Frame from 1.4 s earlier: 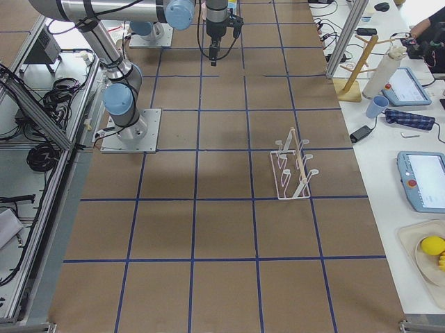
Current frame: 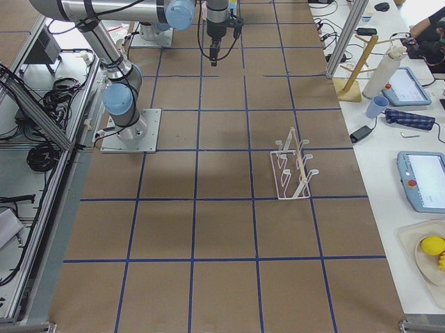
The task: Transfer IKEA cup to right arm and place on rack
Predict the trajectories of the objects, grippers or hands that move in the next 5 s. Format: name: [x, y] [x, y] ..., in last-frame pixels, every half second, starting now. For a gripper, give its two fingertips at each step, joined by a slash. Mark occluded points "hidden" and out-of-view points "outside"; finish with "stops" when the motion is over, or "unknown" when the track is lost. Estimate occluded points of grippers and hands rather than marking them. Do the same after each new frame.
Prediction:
robot's right gripper: [217, 52]/[214, 66] [217, 52]/[214, 66] [219, 43]/[215, 59] [221, 17]/[217, 37] outside/[218, 19] outside/[225, 15] outside/[225, 9] outside/[224, 1] outside outside outside/[226, 2]

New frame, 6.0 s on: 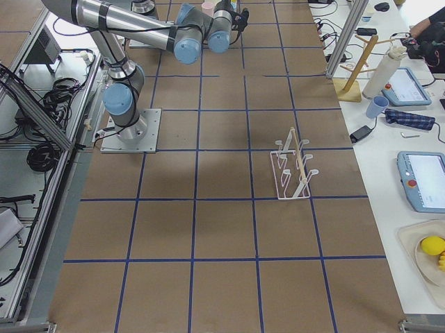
robot's right gripper: outside/[225, 4] outside/[222, 3] outside/[219, 2] outside/[216, 1] outside outside outside outside outside outside [238, 8]/[231, 22]

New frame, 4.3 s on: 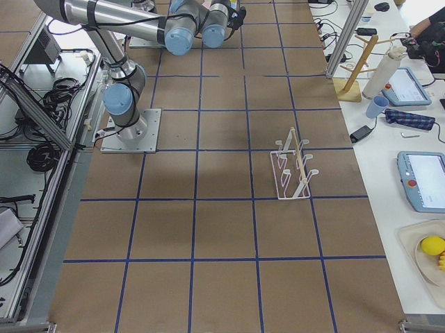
pale grey IKEA cup: hidden [238, 6] [237, 31] [236, 61] [242, 87] [253, 110] [262, 129] [269, 132] [276, 136] [276, 140] [275, 143]
robot's left gripper: outside outside [228, 6]/outside [235, 15]/[236, 15] [241, 5]/[238, 13] outside outside stops
robot's right gripper: outside outside/[232, 12] [233, 23]/[227, 38] [234, 55]/[232, 69] [243, 78]/[244, 91] [254, 99]/[257, 111] [262, 118]/[265, 130] [268, 123]/[271, 135] [272, 127]/[276, 139] [274, 130]/[277, 142] [274, 135]/[277, 147]

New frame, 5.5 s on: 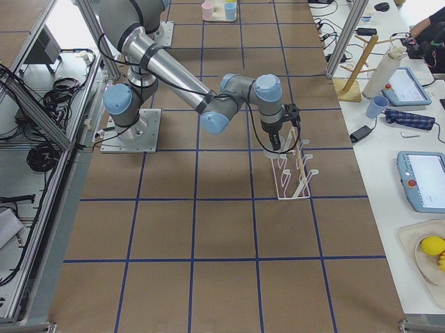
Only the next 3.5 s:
robot's right gripper: [273, 138]/[276, 150] [273, 137]/[276, 152] [268, 123]/[271, 141] [250, 84]/[248, 102] [238, 55]/[235, 71] [231, 46]/[230, 61] [221, 46]/[219, 60] [220, 46]/[218, 60]

